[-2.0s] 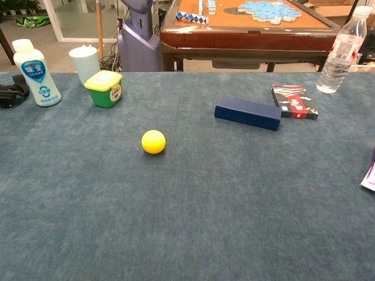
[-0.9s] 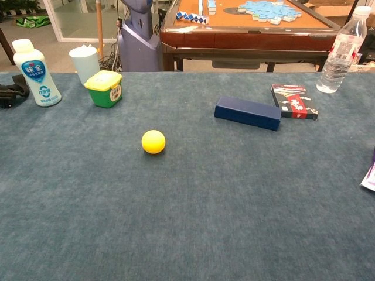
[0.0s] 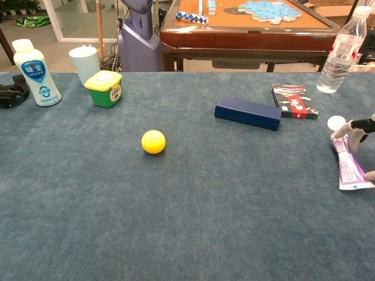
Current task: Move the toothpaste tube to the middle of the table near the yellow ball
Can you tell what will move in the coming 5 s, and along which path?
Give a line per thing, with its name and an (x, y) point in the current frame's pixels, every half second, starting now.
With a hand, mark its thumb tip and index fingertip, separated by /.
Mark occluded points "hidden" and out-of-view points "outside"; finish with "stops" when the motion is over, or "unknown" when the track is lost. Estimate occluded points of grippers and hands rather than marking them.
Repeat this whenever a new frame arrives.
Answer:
purple and white toothpaste tube: (349, 161) (335, 164) (334, 162) (333, 160) (328, 163) (328, 163) (327, 162) (327, 162) (327, 164) (320, 153) (302, 134)
right robot hand: (364, 176)/(333, 137) (352, 171)/(318, 125) (367, 150)/(339, 108) (346, 158)/(319, 116) (315, 173)/(280, 127) (335, 166)/(310, 130) (331, 165)/(318, 142) (326, 170)/(318, 152) (322, 172)/(317, 156) (312, 158)/(309, 143) (293, 139)/(286, 123)

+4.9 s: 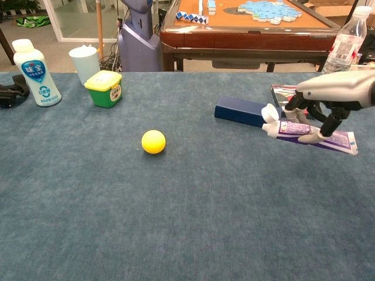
purple and white toothpaste tube: (308, 135) (275, 131) (227, 145) (207, 153) (207, 153) (206, 148) (203, 139) (204, 137) (191, 142) (149, 151) (123, 150)
right robot hand: (299, 139)/(294, 123) (268, 138)/(258, 122) (223, 152)/(212, 137) (201, 160)/(193, 146) (200, 159)/(192, 145) (200, 154)/(193, 139) (196, 144)/(190, 128) (198, 141)/(194, 124) (185, 145)/(183, 126) (143, 154)/(146, 133) (117, 153)/(121, 133)
left robot hand: outside (22, 138)/(79, 84) (81, 155)/(141, 115) (115, 169)/(176, 132) (111, 173)/(169, 138) (98, 174)/(155, 139) (91, 165)/(144, 127) (50, 93)/(97, 88) (24, 27)/(71, 52) (45, 5)/(97, 36) (66, 16)/(118, 37)

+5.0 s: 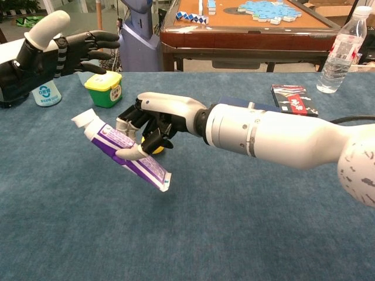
purple and white toothpaste tube: (123, 150) (116, 146) (112, 142) (111, 139) (113, 139) (117, 144) (144, 158) (146, 170) (148, 176) stops
right robot hand: (117, 153)/(121, 133) (110, 148)/(116, 129) (105, 144)/(113, 125) (102, 140)/(111, 122) (104, 140)/(114, 122) (108, 144)/(116, 125) (137, 161)/(137, 143) (147, 161)/(133, 147) (183, 111)/(162, 86) (321, 78)/(310, 63) outside
left robot hand: (66, 16)/(118, 37) (83, 24)/(136, 41) (91, 32)/(143, 46) (96, 38)/(146, 51) (94, 35)/(146, 51) (92, 32)/(144, 48) (67, 24)/(119, 36) (45, 22)/(97, 33) (29, 34)/(73, 33) outside outside

